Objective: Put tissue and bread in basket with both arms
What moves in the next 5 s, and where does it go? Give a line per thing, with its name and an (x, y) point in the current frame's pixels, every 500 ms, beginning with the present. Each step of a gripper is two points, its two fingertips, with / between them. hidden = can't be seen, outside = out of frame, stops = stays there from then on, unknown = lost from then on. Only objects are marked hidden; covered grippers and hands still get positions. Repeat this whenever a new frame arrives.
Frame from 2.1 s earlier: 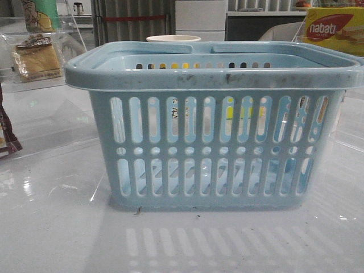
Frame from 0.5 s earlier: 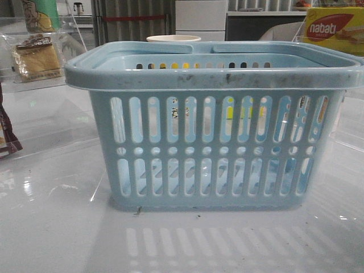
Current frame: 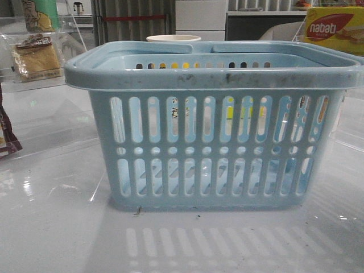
black tissue pack: hidden hidden hidden hidden hidden hidden hidden (229, 69) (245, 142) (266, 172) (266, 172)

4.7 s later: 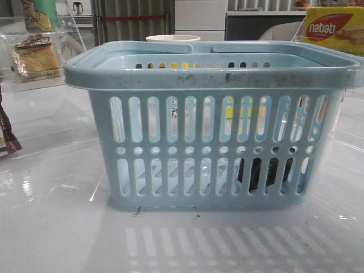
bread in clear wrapper: (36, 57) (36, 57) (36, 57) (36, 58) (36, 54) (41, 25) (112, 0) (169, 52) (187, 114) (190, 142) (190, 142)
left gripper: outside (11, 34)/(0, 46) (18, 33)/(0, 47) (27, 39)/(2, 53) (25, 39)/(6, 48) outside outside (195, 34)/(186, 42) outside outside outside

